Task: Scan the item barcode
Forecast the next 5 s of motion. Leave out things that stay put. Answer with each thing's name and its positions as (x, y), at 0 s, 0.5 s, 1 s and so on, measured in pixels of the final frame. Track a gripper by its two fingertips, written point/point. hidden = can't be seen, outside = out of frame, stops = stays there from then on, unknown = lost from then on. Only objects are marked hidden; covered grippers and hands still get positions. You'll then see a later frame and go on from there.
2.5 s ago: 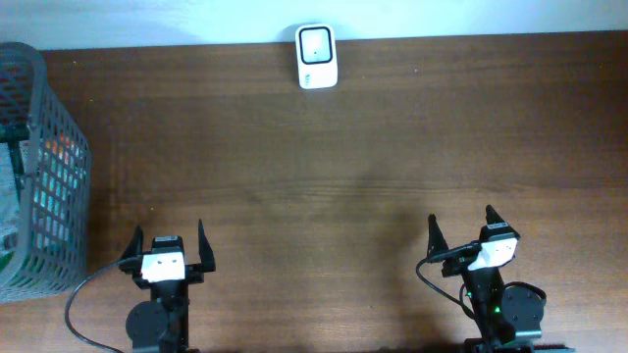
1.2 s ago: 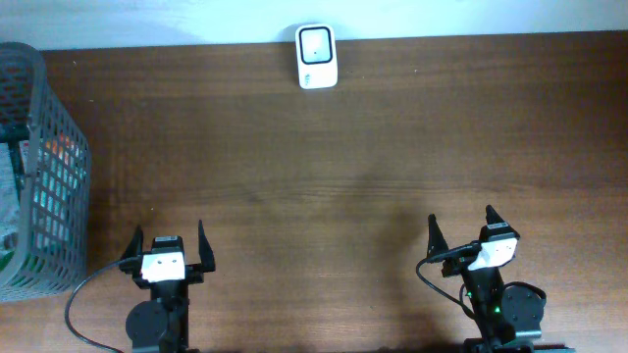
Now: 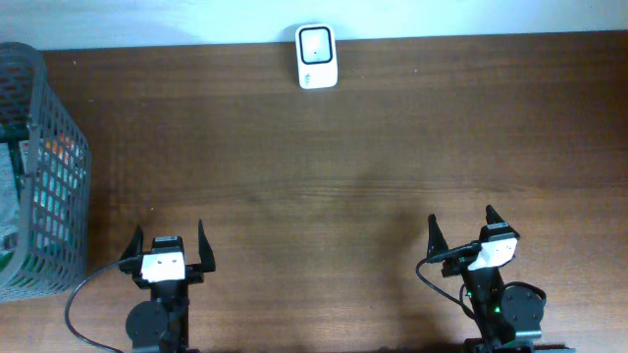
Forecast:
green-lidded jar: hidden hidden hidden hidden hidden hidden hidden hidden hidden (2, 56) (222, 95)
robot's left gripper: (143, 225)/(198, 222) (142, 220)/(199, 218) (131, 162)/(195, 171) (143, 77)/(201, 86) outside outside/(0, 194) outside/(17, 238) (9, 283)/(39, 252) outside/(11, 238) outside (196, 79)/(230, 76)

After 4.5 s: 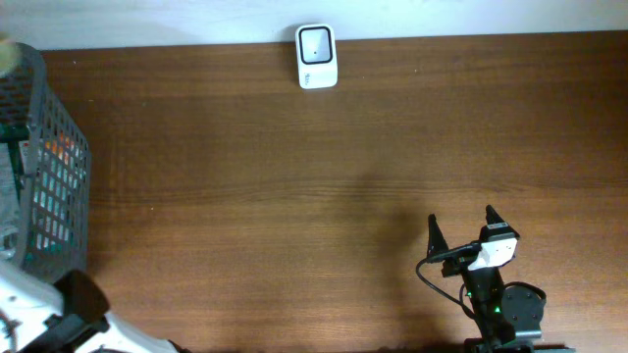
green-lidded jar: (2, 56) (222, 95) (303, 156) (368, 165) (375, 171) stops
small teal pouch: (53, 201) (53, 201) (53, 201) (53, 201) (53, 201) (53, 201) hidden (53, 201) (53, 201) (52, 197) (99, 151)
robot's left gripper: outside (196, 79)/(230, 76) (295, 140)/(321, 145) (363, 147)/(388, 158) (365, 146)/(403, 167) (230, 28)/(287, 34) outside (5, 211)/(35, 169) (34, 204)/(55, 176) (52, 195)/(52, 195) outside

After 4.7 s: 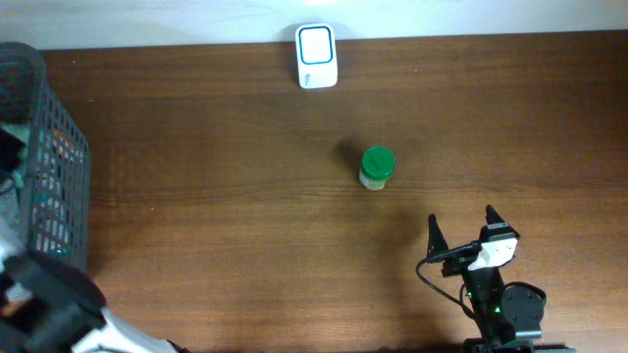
small teal pouch: (20, 153) (168, 149) (280, 150) (294, 164) (308, 178) stops
small orange and white pack: (63, 144) (63, 144) (63, 144) hidden hidden (63, 144) (63, 144) (61, 148) (40, 126) (36, 91) (148, 122)
robot's left gripper: (14, 161)/(14, 161) (92, 88)/(92, 88) (288, 155)/(288, 155) (295, 167)/(329, 168) (130, 57)/(175, 43) outside outside/(28, 122) (52, 154)/(74, 137) (65, 151)/(69, 147) outside (213, 127)/(220, 126)

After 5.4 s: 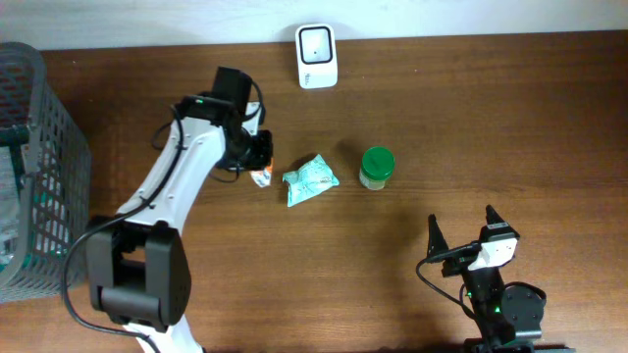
small orange and white pack: (262, 171) (277, 195) stops
green and white 3M package: (20, 200) (20, 200) (20, 200) (20, 200) (20, 200) (20, 200) (20, 200) (14, 163) (45, 96) (150, 108) (215, 163)
robot's left gripper: (260, 163)/(267, 163) (256, 174)/(282, 173) (119, 80)/(164, 67) outside outside outside/(2, 202) (10, 233)/(18, 228) (23, 201)/(23, 201) outside (155, 130)/(155, 130) (212, 195)/(212, 195)

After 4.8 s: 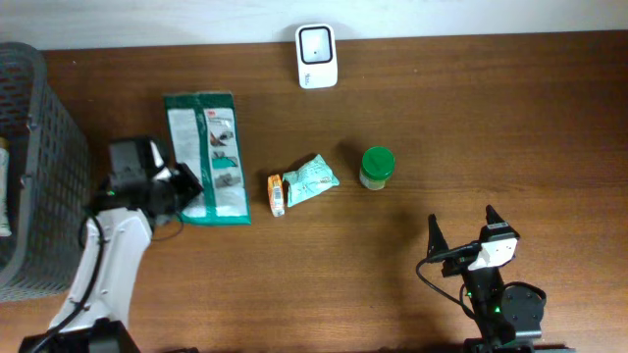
green and white 3M package: (207, 159) (228, 168) (240, 174) stops
white tube with gold cap: (1, 189) (1, 189) (1, 189) (1, 189) (1, 189) (1, 189) (1, 189) hidden hidden (210, 83) (329, 158)
robot's left gripper: (193, 186)/(193, 186) (194, 196)/(229, 172) outside/(60, 60) outside outside outside outside/(4, 197) outside outside (230, 104)/(232, 104) (335, 174)/(336, 174)

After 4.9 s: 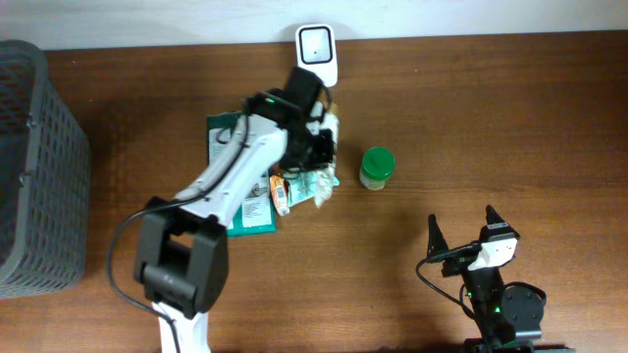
green-lidded jar: (377, 168) (383, 167) (389, 167) stops
white tube with gold cap: (326, 155) (343, 169) (360, 183) stops
robot's left gripper: (326, 164)/(327, 164) (326, 189)/(369, 184) (297, 125)/(343, 123) (178, 100)/(222, 97) (101, 114)/(151, 102) stops
robot's right gripper: (434, 216)/(484, 208) (433, 217)/(484, 208) (434, 216)/(484, 208) (431, 218)/(481, 208) (427, 221)/(476, 208) (438, 161)/(492, 151) (436, 135)/(487, 129) (426, 133)/(476, 127) (369, 154)/(407, 147) (371, 169)/(410, 155) (378, 168)/(404, 166)

